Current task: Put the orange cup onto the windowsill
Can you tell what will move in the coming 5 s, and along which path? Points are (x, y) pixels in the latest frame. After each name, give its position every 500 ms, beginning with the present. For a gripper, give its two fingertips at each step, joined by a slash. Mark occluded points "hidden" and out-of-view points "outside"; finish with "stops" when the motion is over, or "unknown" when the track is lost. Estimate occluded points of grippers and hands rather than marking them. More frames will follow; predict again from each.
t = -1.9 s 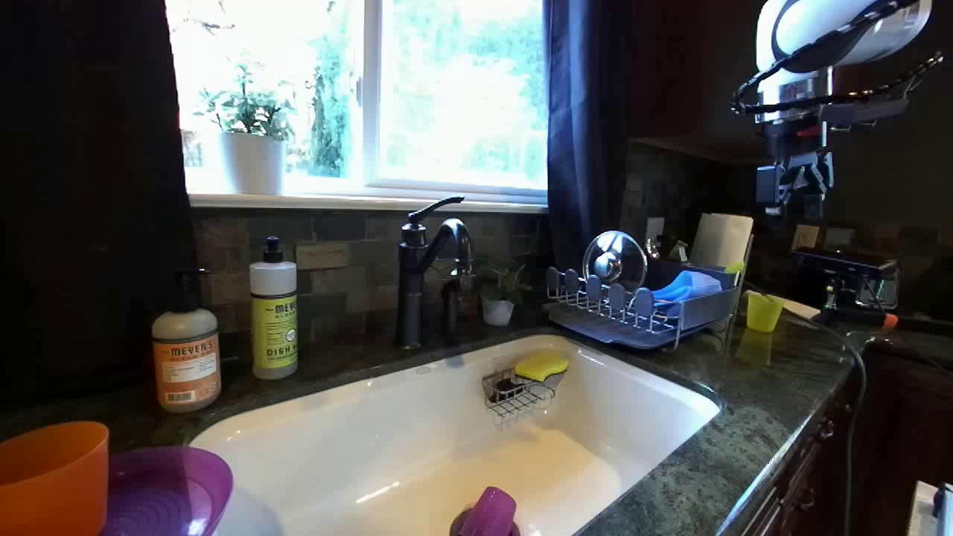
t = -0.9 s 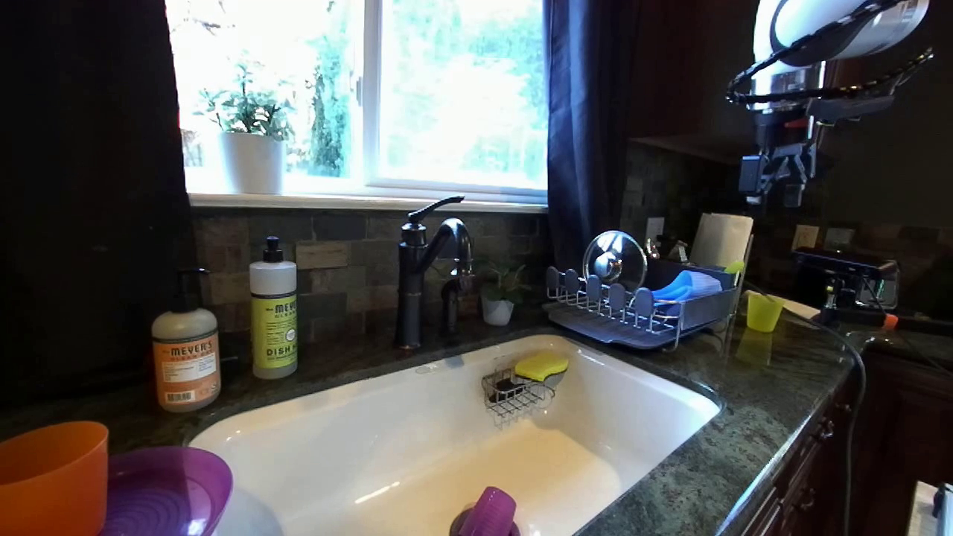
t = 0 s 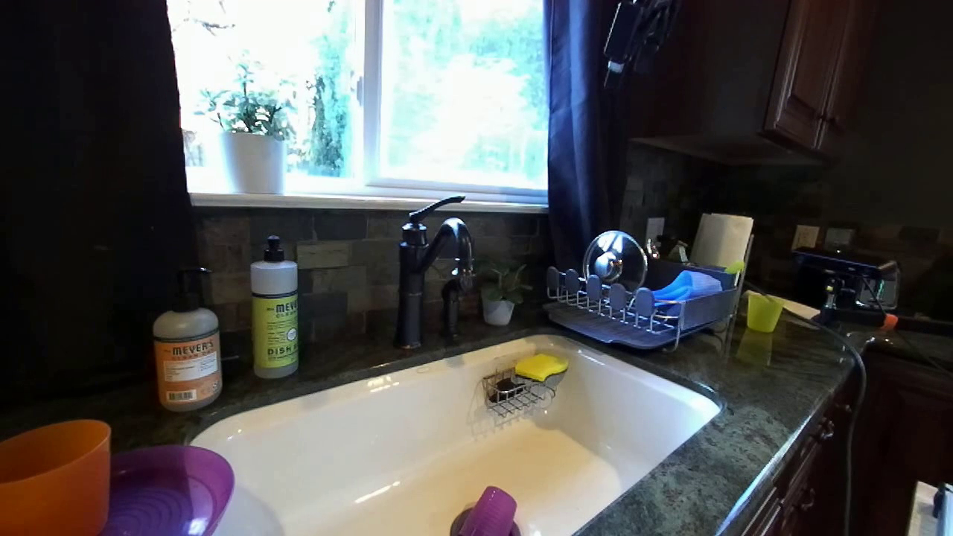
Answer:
gripper: (639, 72)/(613, 89) (601, 47)/(575, 66) (438, 13)/(407, 24) (343, 29)/(306, 34) (303, 58)/(257, 52) (216, 171)/(148, 164) (189, 228)/(113, 234) (180, 258)/(63, 252) (201, 341)/(70, 352) (192, 363)/(57, 370) (221, 403)/(92, 426)

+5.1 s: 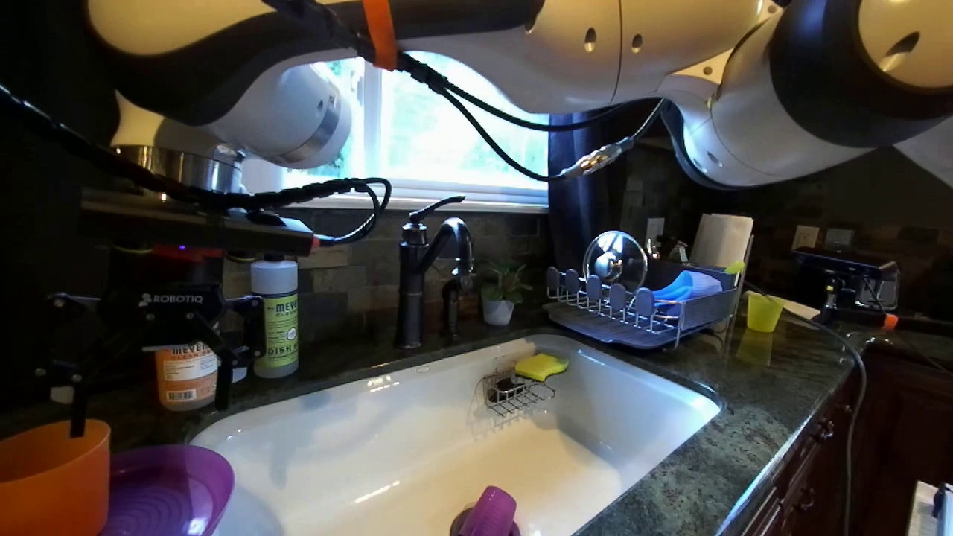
orange cup: (42, 490) (42, 490) (43, 482) (44, 473) (44, 457) (43, 391) (50, 332) (83, 293) (103, 254) (122, 215) (169, 193)
gripper: (222, 407)/(93, 430) (211, 404)/(86, 424) (166, 425)/(107, 435) (138, 434)/(133, 435) (124, 413)/(118, 414) (126, 355)/(119, 356) (123, 302)/(116, 302) (150, 265)/(145, 264) (165, 204)/(161, 203) (171, 191)/(167, 190) (192, 184)/(189, 183)

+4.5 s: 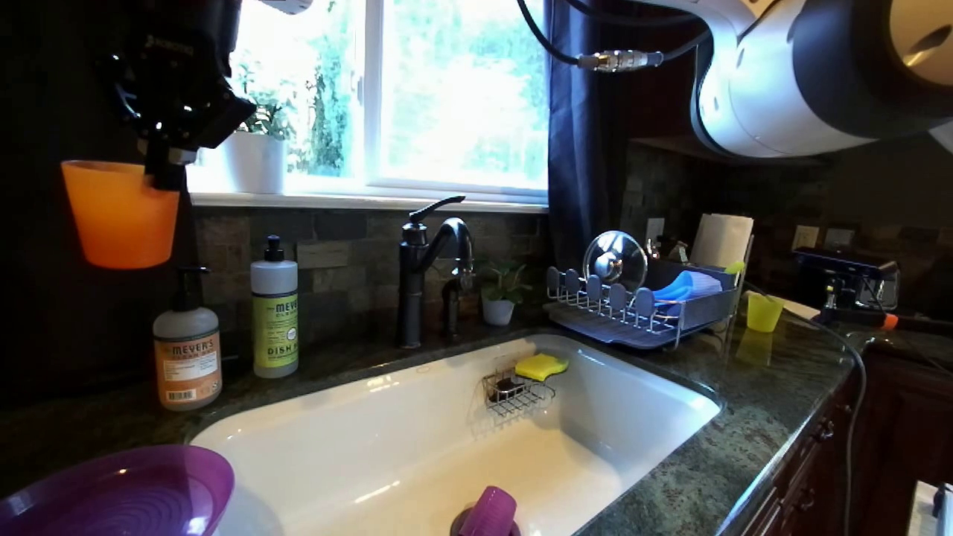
orange cup: (124, 213) (172, 191) (220, 170) (244, 163) (243, 155) (243, 155) (256, 150) (302, 137) (365, 119) (421, 106) (437, 129)
gripper: (171, 191)/(167, 190) (196, 182)/(193, 181) (245, 154)/(243, 153) (257, 146)/(256, 145) (254, 140)/(254, 139) (254, 140)/(253, 139) (261, 137)/(260, 137) (318, 100)/(317, 100) (380, 81)/(379, 82) (430, 87)/(430, 87) (442, 104)/(442, 103)

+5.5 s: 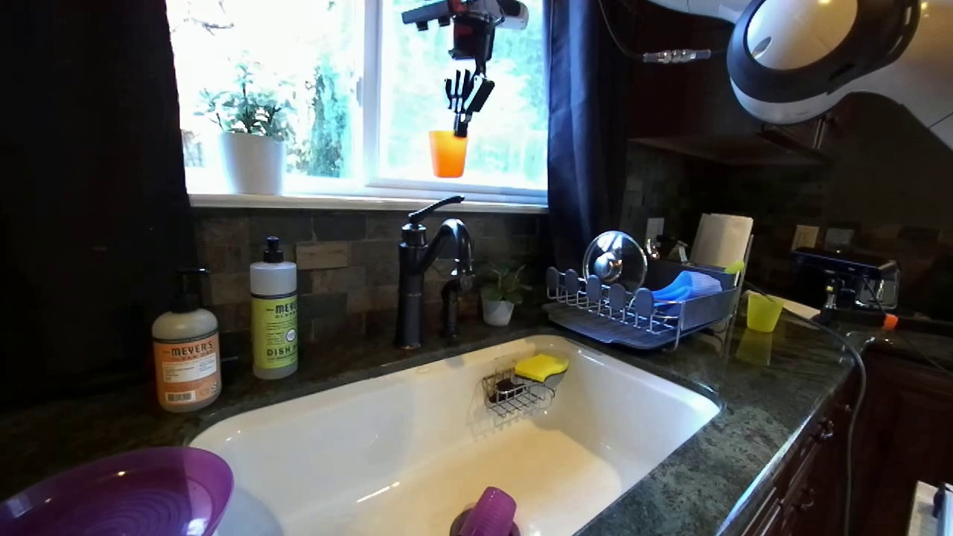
orange cup: (448, 153) (449, 158) (443, 161) (426, 162) (418, 165) (414, 168) (411, 172) (413, 173) (414, 168) (420, 172) (423, 174)
gripper: (462, 137)/(461, 137) (466, 147)/(465, 146) (457, 147)/(456, 146) (441, 154)/(439, 154) (434, 158)/(433, 158) (428, 160)/(427, 159) (427, 164)/(426, 163) (428, 167)/(426, 166) (428, 162)/(427, 161) (433, 161)/(432, 161) (437, 163)/(436, 163)

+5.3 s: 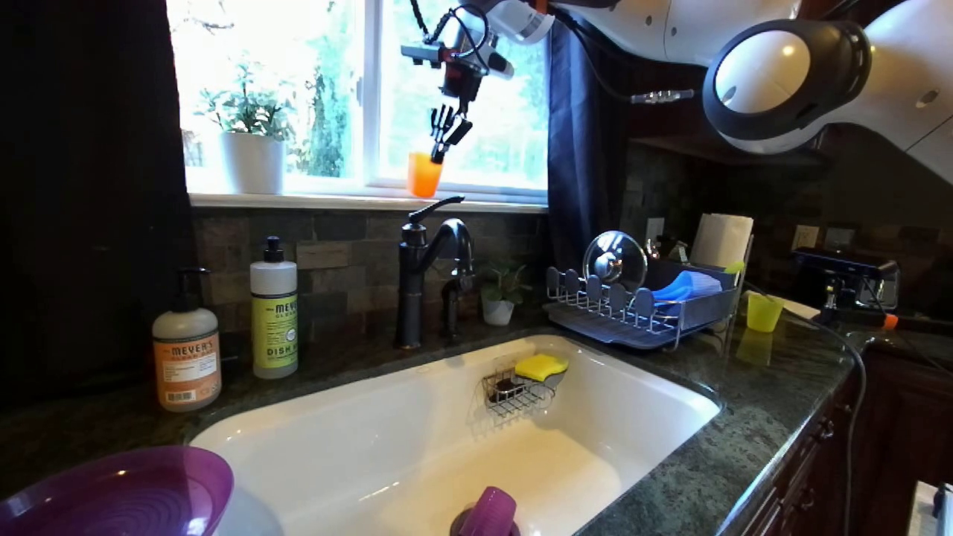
gripper: (438, 164)/(437, 164) (441, 169)/(440, 169) (442, 166)/(441, 166) (446, 165)/(445, 164) (448, 162)/(447, 162) (445, 161)/(444, 161) (446, 166)/(445, 166) (451, 168)/(440, 162) (452, 171)/(441, 165) (453, 170)/(452, 170) (458, 170)/(457, 170)

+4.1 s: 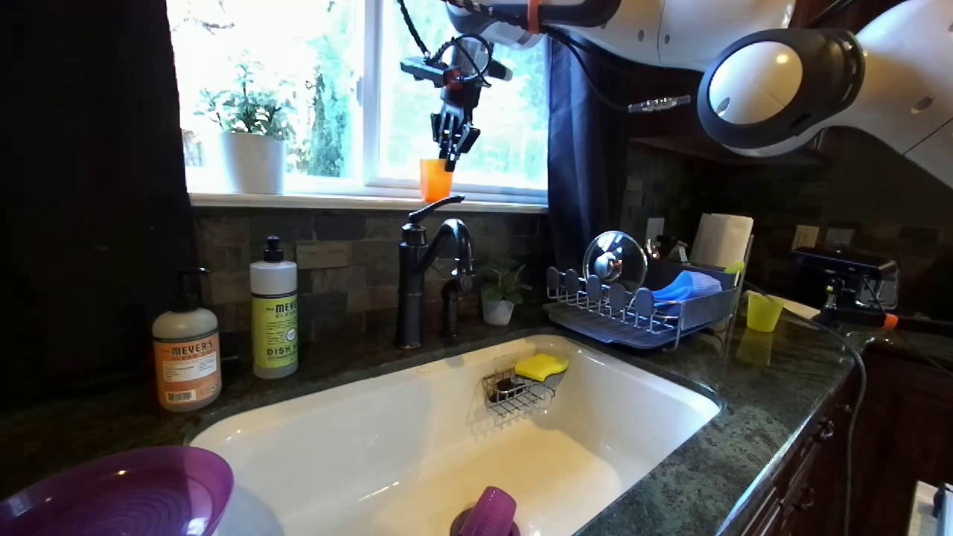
orange cup: (436, 180) (439, 178) (442, 175) (445, 176) (447, 179) (452, 181) (453, 182) (451, 179) (447, 165) (441, 162) (432, 159)
gripper: (451, 172)/(444, 168) (456, 169)/(455, 169) (458, 170)/(457, 170) (459, 171)/(458, 171) (460, 173)/(459, 172) (467, 175)/(454, 168) (473, 175)/(453, 164) (468, 173)/(462, 170) (462, 158)/(461, 157) (459, 157)/(458, 156) (448, 155)/(447, 155)

